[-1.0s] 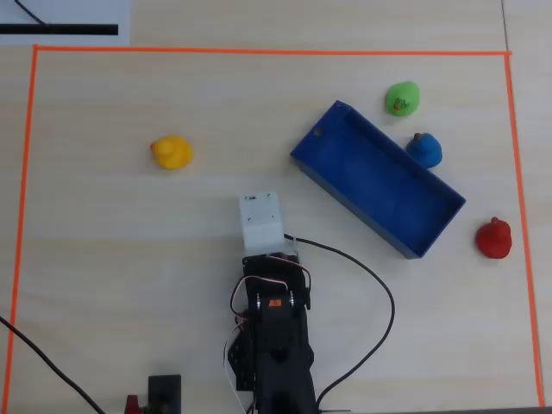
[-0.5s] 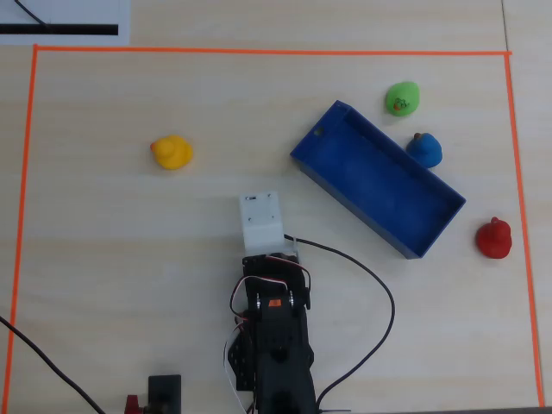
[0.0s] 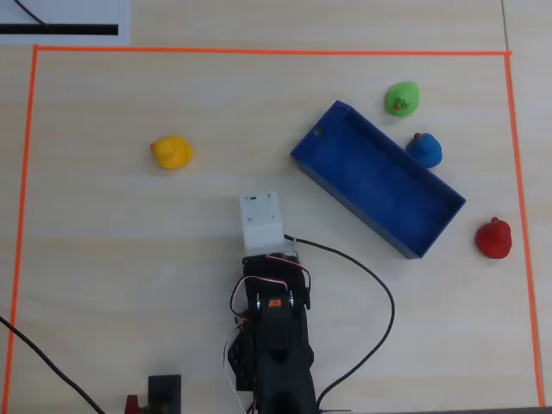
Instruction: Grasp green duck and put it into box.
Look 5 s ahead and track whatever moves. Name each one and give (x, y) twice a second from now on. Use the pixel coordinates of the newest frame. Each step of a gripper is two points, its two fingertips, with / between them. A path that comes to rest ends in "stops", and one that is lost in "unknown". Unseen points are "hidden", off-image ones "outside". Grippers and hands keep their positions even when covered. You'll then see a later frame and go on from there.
gripper: (270, 257)/(270, 257) (270, 257)/(270, 257) (270, 257)/(270, 257) (273, 257)/(273, 257) (295, 224)/(294, 224) (379, 82)/(371, 79) (424, 30)/(413, 26) (431, 73)/(415, 66) (424, 87)/(407, 80) (420, 91)/(416, 89) (427, 84)/(423, 82)

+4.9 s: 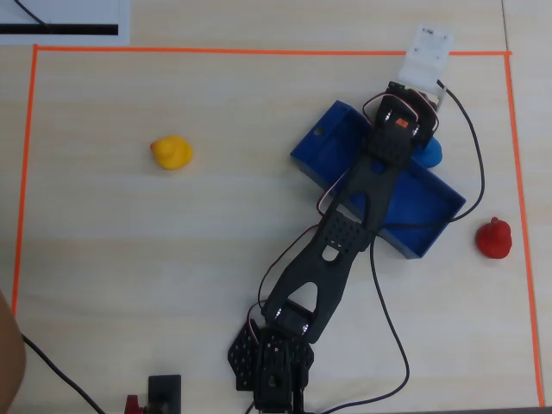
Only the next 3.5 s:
gripper: (421, 91)/(417, 88) (419, 99)/(414, 96) (397, 168)/(393, 166) (388, 184)/(384, 181) (392, 181)/(374, 171) (325, 119)/(325, 119) (269, 248)/(269, 248) (266, 248)/(266, 248)

